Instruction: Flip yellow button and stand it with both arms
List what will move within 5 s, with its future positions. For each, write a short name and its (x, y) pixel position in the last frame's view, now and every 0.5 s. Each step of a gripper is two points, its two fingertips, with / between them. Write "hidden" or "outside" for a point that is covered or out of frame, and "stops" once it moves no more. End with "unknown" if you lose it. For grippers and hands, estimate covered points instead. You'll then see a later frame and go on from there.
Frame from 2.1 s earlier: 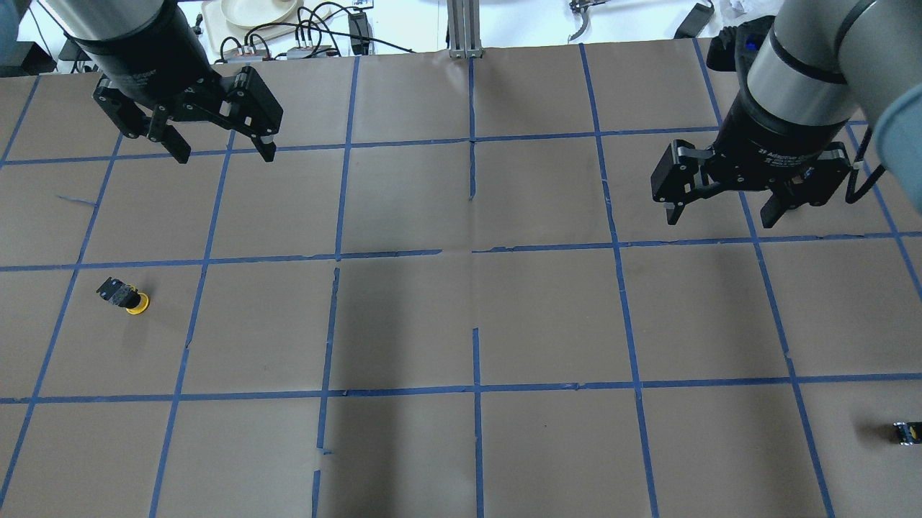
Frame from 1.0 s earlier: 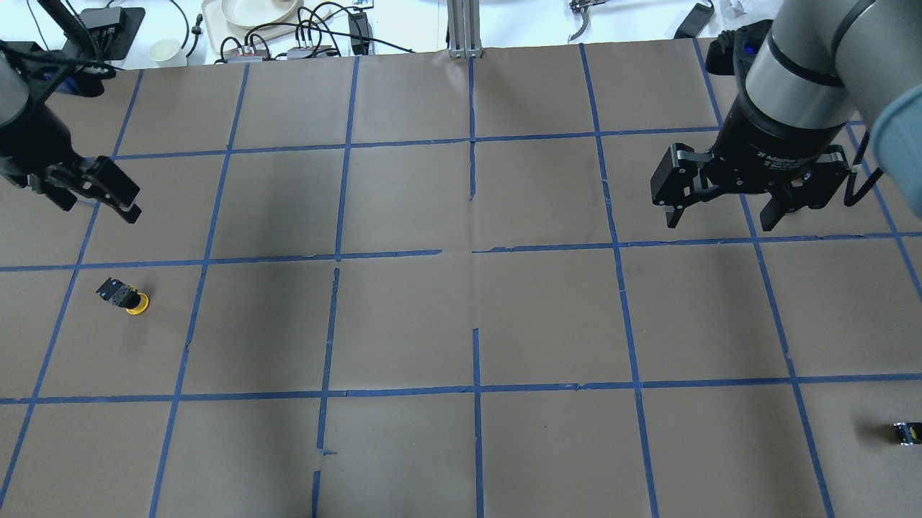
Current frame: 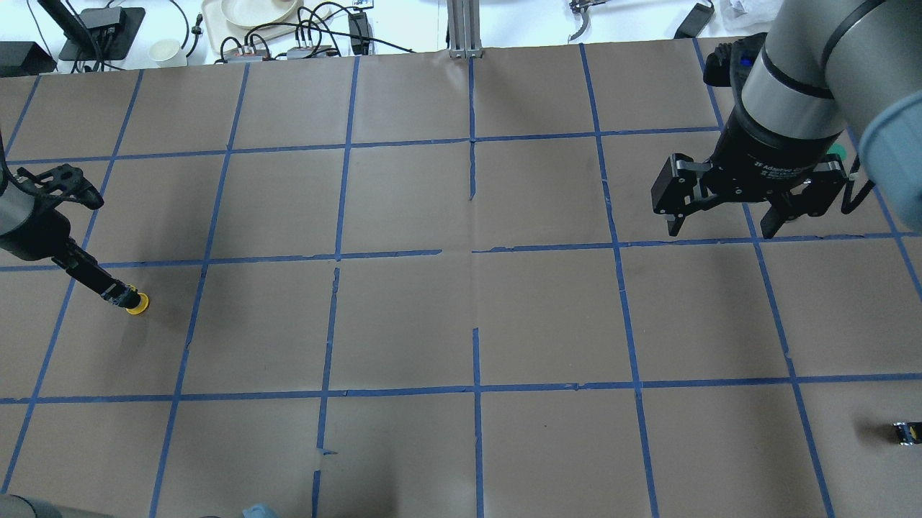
yellow push button: (124, 296) (124, 296) (124, 296) (124, 295) (121, 287) (183, 271) (270, 246) (377, 203) (474, 153) (515, 115) (521, 106)
robot's left gripper: (91, 264)/(120, 291) (101, 275)/(128, 306) (100, 283)/(126, 310) (102, 284)/(126, 306) (107, 281)/(118, 291) (154, 263)/(166, 271) (253, 253)/(265, 252) (364, 207)/(373, 196) (463, 169)/(467, 147) (499, 127)/(497, 99) (502, 127)/(500, 98)
robot's right gripper: (676, 229)/(762, 232) (676, 231)/(762, 234) (673, 245)/(758, 247) (672, 246)/(757, 249) (668, 229)/(751, 233) (669, 224)/(753, 229) (641, 208)/(717, 234) (624, 146)/(676, 205) (629, 81)/(656, 162) (618, 61)/(636, 156) (598, 40)/(608, 149)

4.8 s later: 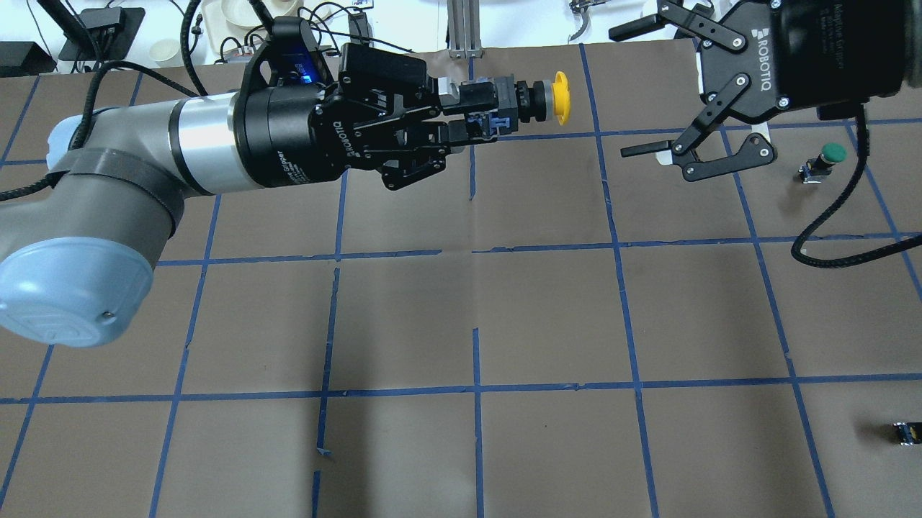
yellow push button: (520, 105) (523, 106) (523, 105) (523, 104) (522, 105) (521, 103) (520, 101) (549, 100) (613, 139) (702, 202) (803, 250)
robot's left gripper: (501, 126)/(499, 97) (502, 127)/(501, 99) (502, 126)/(500, 97) (502, 125)/(500, 97) (502, 126)/(500, 98) (502, 126)/(501, 98) (501, 134)/(498, 94) (486, 153)/(481, 77) (423, 170)/(437, 113) (324, 189)/(364, 156) (227, 194)/(290, 188)
robot's right gripper: (609, 42)/(620, 148) (570, 62)/(582, 168) (555, 61)/(566, 168) (550, 47)/(557, 155) (541, 55)/(545, 139) (534, 71)/(537, 121) (536, 69)/(538, 119) (553, 65)/(555, 114) (630, 95)/(636, 134) (689, 186)/(712, 206) (795, 232)/(821, 236)

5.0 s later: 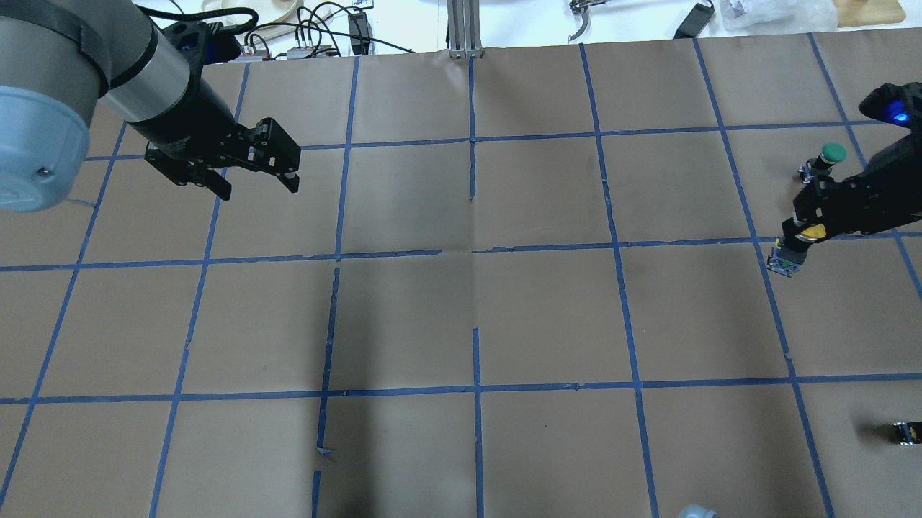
yellow push button: (795, 249) (871, 260) (874, 268) (868, 276) (864, 279) (858, 283) stops
robot's left gripper: (234, 193)/(295, 185) (196, 183)/(268, 187) (192, 169)/(267, 172) (189, 174)/(265, 179) (188, 173)/(264, 177) (187, 171)/(263, 174) (185, 165)/(261, 167) stops
robot's right gripper: (786, 230)/(812, 235) (872, 247)/(896, 244) (876, 261)/(897, 255) (869, 274)/(890, 269) (866, 274)/(886, 269) (862, 277)/(892, 270) (874, 280)/outside (880, 250)/outside (812, 202)/(888, 209) (684, 213)/(768, 219) (652, 227)/(735, 234)

